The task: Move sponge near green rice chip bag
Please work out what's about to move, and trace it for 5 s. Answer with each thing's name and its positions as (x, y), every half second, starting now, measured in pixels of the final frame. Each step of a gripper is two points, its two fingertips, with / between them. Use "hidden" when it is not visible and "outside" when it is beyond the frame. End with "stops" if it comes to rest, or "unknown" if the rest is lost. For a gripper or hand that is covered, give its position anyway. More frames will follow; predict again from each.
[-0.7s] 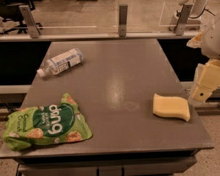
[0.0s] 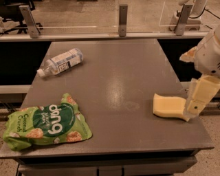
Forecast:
yellow sponge: (171, 107) (172, 111) (173, 114) (174, 118) (164, 115) (138, 106) (120, 102) (118, 105) (114, 111) (114, 114) (114, 114)
robot gripper with yellow fingers: (180, 58)/(188, 116) (173, 76)/(180, 124) (165, 94)/(173, 131) (161, 107)/(167, 135) (151, 106)/(157, 129) (125, 98)/(131, 119) (107, 94)/(115, 116) (105, 97)/(114, 120) (102, 103)/(112, 127) (99, 86)/(120, 138) (125, 90)/(153, 155)

